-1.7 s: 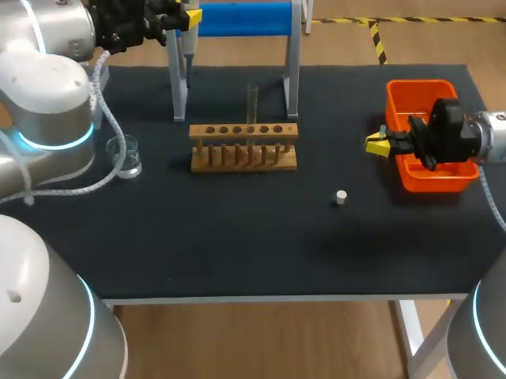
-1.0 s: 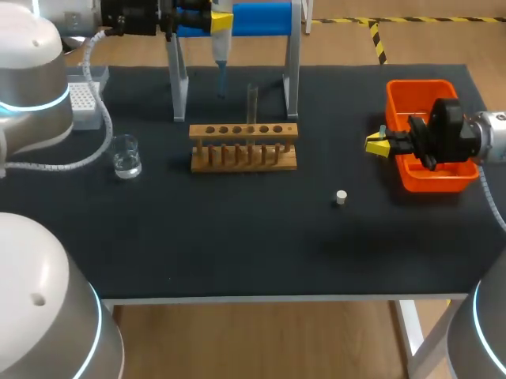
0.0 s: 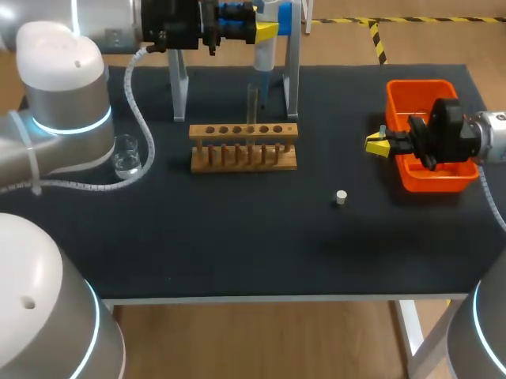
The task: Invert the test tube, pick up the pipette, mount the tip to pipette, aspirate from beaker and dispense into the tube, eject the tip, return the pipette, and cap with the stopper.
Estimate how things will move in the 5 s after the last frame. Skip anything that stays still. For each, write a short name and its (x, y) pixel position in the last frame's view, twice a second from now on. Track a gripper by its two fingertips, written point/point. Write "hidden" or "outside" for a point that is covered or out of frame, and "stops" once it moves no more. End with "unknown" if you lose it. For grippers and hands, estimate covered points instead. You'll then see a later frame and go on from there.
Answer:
white pipette with blue shaft: (266, 46) (270, 40) (272, 35) (272, 32) (271, 31) (271, 31) (271, 31) (270, 31) stops
translucent blue pipette tip: (380, 138) (380, 138) (380, 138) (380, 138) (380, 138) (380, 138) (366, 137) (343, 136) (338, 136) (333, 132) (304, 125)
robot's left gripper: (276, 16)/(278, 25) (281, 7)/(283, 15) (284, 5)/(286, 13) (284, 0)/(286, 9) outside/(286, 8) outside/(286, 8) outside/(286, 8) outside/(285, 7) (279, 0)/(281, 9) stops
robot's right gripper: (364, 145)/(363, 144) (364, 145)/(363, 144) (364, 145)/(363, 144) (364, 145)/(363, 144) (364, 145)/(363, 144) (364, 145)/(363, 144) (350, 143)/(350, 141) (325, 143)/(325, 142) (323, 145)/(322, 143) (316, 139)/(316, 138) (289, 131)/(288, 129)

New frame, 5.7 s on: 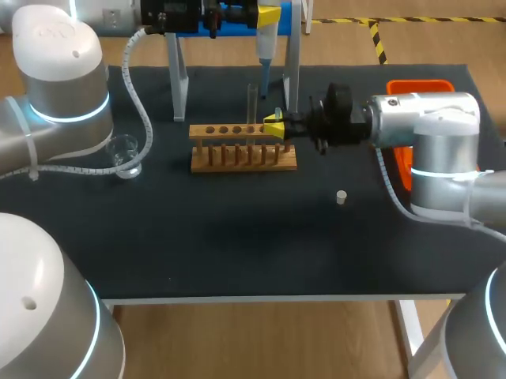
translucent blue pipette tip: (277, 121) (269, 118) (263, 116) (263, 113) (263, 112) (263, 111) (261, 110) (260, 107) (259, 103) stops
robot's left gripper: (278, 1)/(281, 9) (278, 1)/(281, 9) (278, 1)/(281, 9) (278, 1)/(281, 9) (278, 1)/(281, 9) (278, 1)/(281, 9) (279, 0)/(281, 9) (278, 1)/(281, 9) (278, 0)/(280, 9) outside/(281, 4) outside
robot's right gripper: (261, 127)/(261, 125) (253, 125)/(253, 123) (247, 123)/(247, 121) (248, 120)/(247, 118) (247, 119)/(246, 117) (247, 116)/(246, 114) (245, 117)/(244, 115) (243, 115)/(242, 113) (243, 112)/(242, 110) (241, 105)/(240, 102) (241, 91)/(240, 89)

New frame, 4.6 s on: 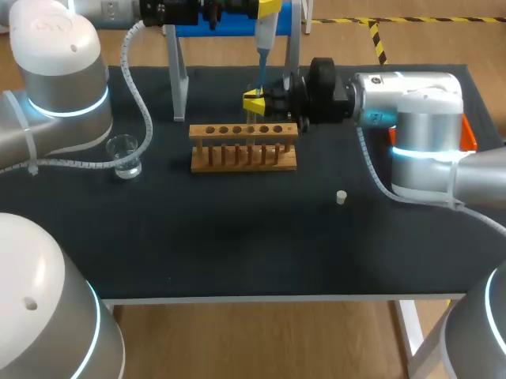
white pipette with blue shaft: (266, 25) (266, 29) (266, 31) (266, 33) (266, 33) (248, 35) (201, 43) (141, 54) (112, 63) (106, 65) (105, 66)
translucent blue pipette tip: (258, 99) (257, 102) (256, 105) (255, 107) (255, 108) (238, 109) (197, 114) (147, 123) (124, 129) (121, 130) (120, 130)
robot's left gripper: outside/(281, 2) outside (279, 1)/(281, 9) (278, 1)/(281, 9) (278, 1)/(280, 9) outside/(271, 8) (201, 13)/(205, 21) (136, 32)/(141, 40) (111, 38)/(116, 46) (108, 41)/(113, 49) (106, 41)/(111, 49)
robot's right gripper: (241, 101)/(240, 99) (241, 91)/(240, 89) (260, 119)/(255, 95) (309, 155)/(301, 121) (323, 160)/(314, 124) stops

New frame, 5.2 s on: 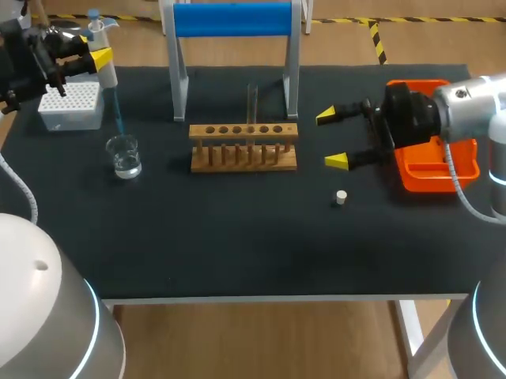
white pipette with blue shaft: (104, 66) (104, 66) (104, 66) (104, 66) (104, 66) (104, 66) (105, 67) (104, 74) (102, 82) (103, 85) (105, 90)
translucent blue pipette tip: (120, 130) (120, 130) (120, 130) (120, 130) (120, 130) (120, 130) (120, 131) (120, 136) (119, 144) (119, 146) (123, 149)
robot's left gripper: (106, 41)/(111, 49) (106, 41)/(111, 49) (106, 41)/(111, 49) (106, 42)/(111, 49) (106, 41)/(111, 49) (106, 41)/(111, 49) (106, 41)/(111, 49) (106, 50)/(111, 57) (104, 61)/(108, 68) (103, 64)/(108, 70) (106, 68)/(110, 74)
robot's right gripper: (322, 160)/(314, 124) (316, 163)/(308, 126) (257, 181)/(258, 144) (214, 188)/(225, 152) (184, 186)/(199, 152) (165, 185)/(183, 151) stops

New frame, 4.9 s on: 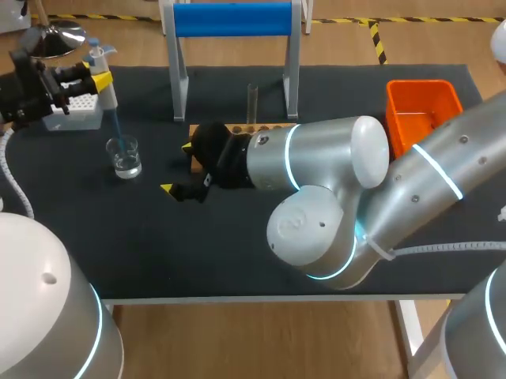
robot's right gripper: (162, 187)/(181, 153) (162, 187)/(181, 153) (162, 187)/(181, 153) (162, 187)/(181, 153) (162, 175)/(178, 138) (166, 123)/(181, 82) (171, 91)/(177, 51) (152, 54)/(149, 39) (123, 31)/(123, 31) (97, 29)/(97, 29) (86, 36)/(86, 35)

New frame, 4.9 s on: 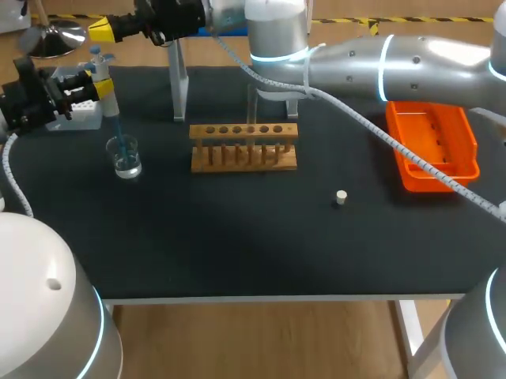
robot's right gripper: (87, 35)/(87, 35) (85, 39)/(85, 39) (82, 42)/(82, 42) (83, 45)/(83, 45) (85, 50)/(84, 50) (88, 59)/(88, 59) (84, 47)/(84, 46) (123, 18)/outside (201, 32)/(193, 5) (261, 58)/(256, 31) (271, 84)/(267, 58)

